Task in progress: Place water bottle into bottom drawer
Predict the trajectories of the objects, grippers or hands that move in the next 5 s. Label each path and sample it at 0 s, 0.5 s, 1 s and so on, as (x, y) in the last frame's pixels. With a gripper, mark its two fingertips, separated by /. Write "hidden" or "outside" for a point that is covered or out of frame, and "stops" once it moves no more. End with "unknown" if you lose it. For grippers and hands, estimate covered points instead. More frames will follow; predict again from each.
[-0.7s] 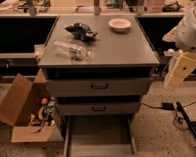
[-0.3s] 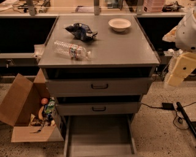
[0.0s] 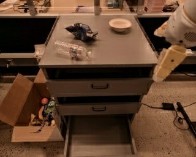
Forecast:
clear plastic water bottle: (72, 51) (72, 51) (72, 51) (72, 51) (72, 51) (72, 51) (72, 51) (72, 51) (71, 50) (68, 52) (66, 54)
robot gripper: (156, 80)/(155, 33) (133, 68)/(134, 27) (117, 62)/(121, 27) (104, 62)/(110, 31) (90, 66)/(98, 38) (82, 69)/(92, 44) (77, 66)/(88, 43) (73, 61)/(84, 41) (70, 59)/(78, 44) (68, 59)/(72, 48) (68, 60)/(71, 50)

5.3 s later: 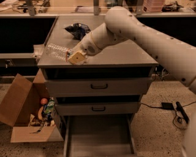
clear plastic water bottle: (66, 54) (73, 69) (76, 74) (82, 85) (90, 104) (92, 105) (98, 109) (103, 117) (108, 125) (109, 127) (111, 132)
robot gripper: (69, 61)/(71, 51) (76, 76)/(78, 65) (78, 81)/(81, 70) (83, 92)/(87, 81) (90, 110)/(95, 101) (92, 112)/(96, 102) (98, 117)/(103, 107) (103, 124)/(107, 115) (108, 131)/(112, 123) (109, 133)/(112, 124) (112, 138)/(115, 130)

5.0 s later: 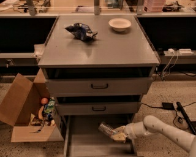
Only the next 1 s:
clear plastic water bottle: (111, 132) (114, 135) (116, 136)
robot gripper: (112, 138)/(115, 130) (114, 140)/(117, 132) (116, 141)/(119, 134)

